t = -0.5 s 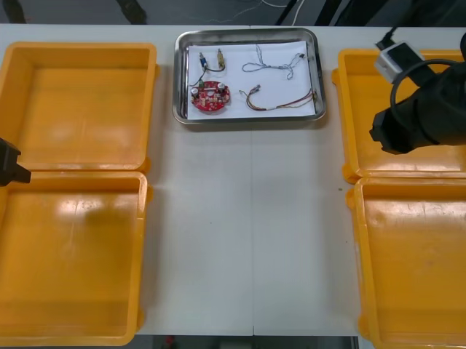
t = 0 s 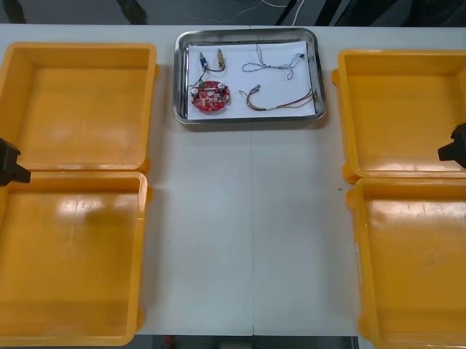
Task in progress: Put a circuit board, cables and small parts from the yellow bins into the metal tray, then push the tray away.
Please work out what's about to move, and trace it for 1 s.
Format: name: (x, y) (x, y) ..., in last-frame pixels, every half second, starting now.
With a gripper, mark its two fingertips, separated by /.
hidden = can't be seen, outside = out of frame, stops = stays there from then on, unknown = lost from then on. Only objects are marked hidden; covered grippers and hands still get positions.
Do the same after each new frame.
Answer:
robot's right gripper: (441, 158)/outside (464, 193)/outside (461, 192)/outside

